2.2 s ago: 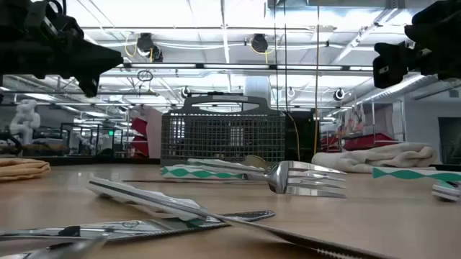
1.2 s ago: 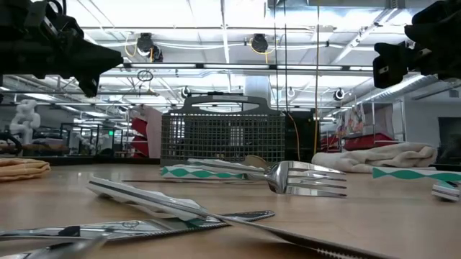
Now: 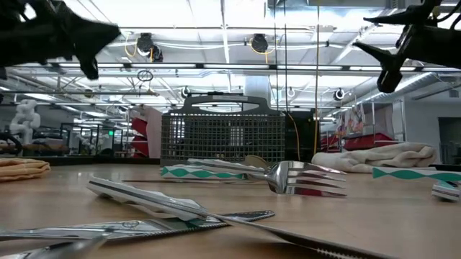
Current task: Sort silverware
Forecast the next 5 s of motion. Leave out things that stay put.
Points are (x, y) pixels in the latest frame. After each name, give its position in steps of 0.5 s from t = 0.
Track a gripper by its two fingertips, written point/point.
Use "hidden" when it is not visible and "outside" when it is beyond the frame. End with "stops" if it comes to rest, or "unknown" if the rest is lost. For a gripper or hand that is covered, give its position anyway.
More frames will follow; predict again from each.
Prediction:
robot's left gripper: (121, 31)/(118, 25) outside outside outside outside (210, 26)/(207, 16) (221, 74)/(217, 66) (238, 100)/(236, 97) (250, 135)/(246, 136) (255, 152)/(252, 156) (260, 169)/(255, 175)
robot's right gripper: (361, 21)/(352, 42) (360, 23)/(352, 44) (354, 39)/(349, 59) (354, 39)/(349, 60) (355, 39)/(349, 59) (351, 51)/(348, 69) (350, 61)/(348, 78) (350, 62)/(348, 79) (350, 66)/(348, 83) stops

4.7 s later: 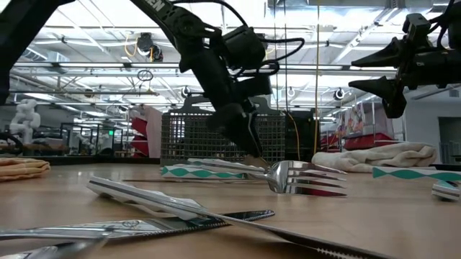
spoon with teal patterned handle: (228, 163) (228, 163) (230, 149) (243, 45) (191, 58) (176, 70) (180, 91) (184, 108) (183, 119) (184, 131) (184, 131)
robot's left gripper: (262, 153)/(259, 158) (257, 171)/(256, 174) (267, 155)/(267, 155) (266, 34)/(266, 34) (200, 36)/(201, 36) (185, 52)/(185, 52) (188, 74)/(189, 74) (193, 90)/(194, 89) (193, 99)/(199, 99) (192, 87)/(199, 87) (175, 9)/(180, 1)
robot's right gripper: (350, 66)/(348, 83) (350, 66)/(348, 83) (350, 66)/(348, 84) (350, 72)/(348, 89) (349, 73)/(348, 90) (348, 73)/(348, 90) (348, 73)/(348, 91) (348, 73)/(348, 91) (348, 73)/(348, 91) (348, 73)/(348, 90) (350, 55)/(347, 73)

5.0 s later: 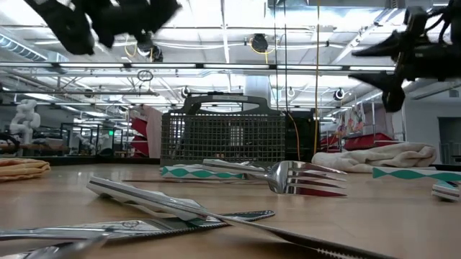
robot's left gripper: (175, 9)/(180, 1) outside (182, 3)/outside (180, 6)/outside (180, 9)/outside (180, 12)/(182, 3) (179, 12)/(182, 3) (179, 13)/(182, 4) (179, 13)/(182, 4) (179, 17)/(182, 9) (179, 17)/(182, 9)
robot's right gripper: (350, 55)/(347, 73) (341, 7)/(337, 23) (388, 80)/(381, 95) outside outside outside outside outside outside outside outside

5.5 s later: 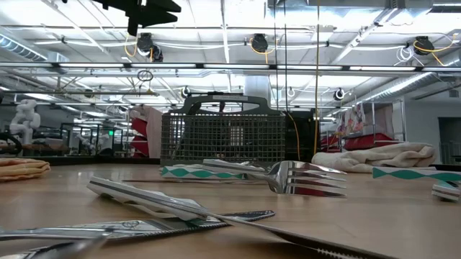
fork with teal patterned handle: (448, 176) (454, 175) (368, 94) (296, 32) (277, 42) (266, 57) (255, 71) (239, 87) (224, 101) (219, 113) (212, 133)
robot's right gripper: outside outside (425, 72)/(425, 72) (318, 38)/(318, 38) (295, 35)/(295, 35) (294, 47)/(294, 47) (273, 63)/(273, 63) (251, 60)/(251, 60) (235, 83)/(235, 83) (237, 87)/(234, 84) (240, 72)/(236, 62)

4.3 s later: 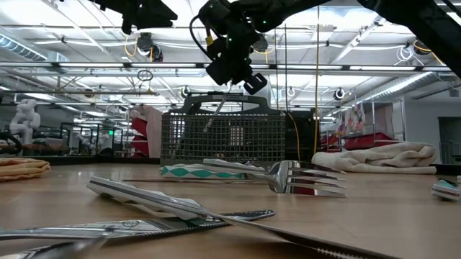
fork with teal patterned handle: (221, 105) (215, 125) (211, 137) stops
knife with white and teal handle: (457, 193) (457, 193) (457, 193) (457, 193) (457, 193) (457, 193) (457, 193) (454, 192) (421, 166) (370, 126) (313, 75)
robot's left gripper: (174, 24)/(178, 18) (174, 24)/(178, 18) (174, 24)/(178, 18) (174, 24)/(178, 18) (174, 27)/(178, 20) (173, 31)/(177, 26) (173, 33)/(177, 28) (172, 37)/(176, 31) stops
robot's right gripper: (235, 83)/(235, 83) (239, 86)/(233, 78) (254, 40)/(255, 31) (335, 63)/(344, 66) (421, 69)/(411, 88) outside/(433, 132) outside/(412, 156) outside/(436, 211) (460, 214)/(458, 213) (337, 123)/(337, 123) (289, 61)/(289, 61)

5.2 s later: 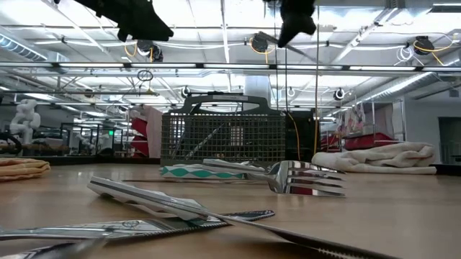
knife with white and teal handle: (287, 47) (273, 54) (264, 68) (258, 83) (259, 151) (290, 174) (295, 176) (295, 176) (295, 176) (302, 178) (294, 150)
steel fork with white-edged handle: (275, 176) (275, 176) (275, 176) (275, 176) (275, 176) (266, 176) stops
robot's left gripper: (170, 39)/(174, 35) (169, 39)/(174, 35) (168, 40)/(173, 36) (168, 40)/(173, 36) (168, 41)/(173, 37) (168, 41)/(173, 36) (170, 40)/(174, 35) (167, 45)/(172, 41) (165, 48)/(170, 44) stops
robot's right gripper: (279, 47)/(279, 47) (263, 65)/(263, 65) (254, 84)/(254, 84) (252, 99)/(251, 98) (257, 102)/(245, 96) (254, 62)/(250, 51) (295, 80)/(289, 82) (294, 146)/(282, 146) (293, 184)/(281, 182) (289, 197)/(289, 197) (299, 152)/(299, 152)

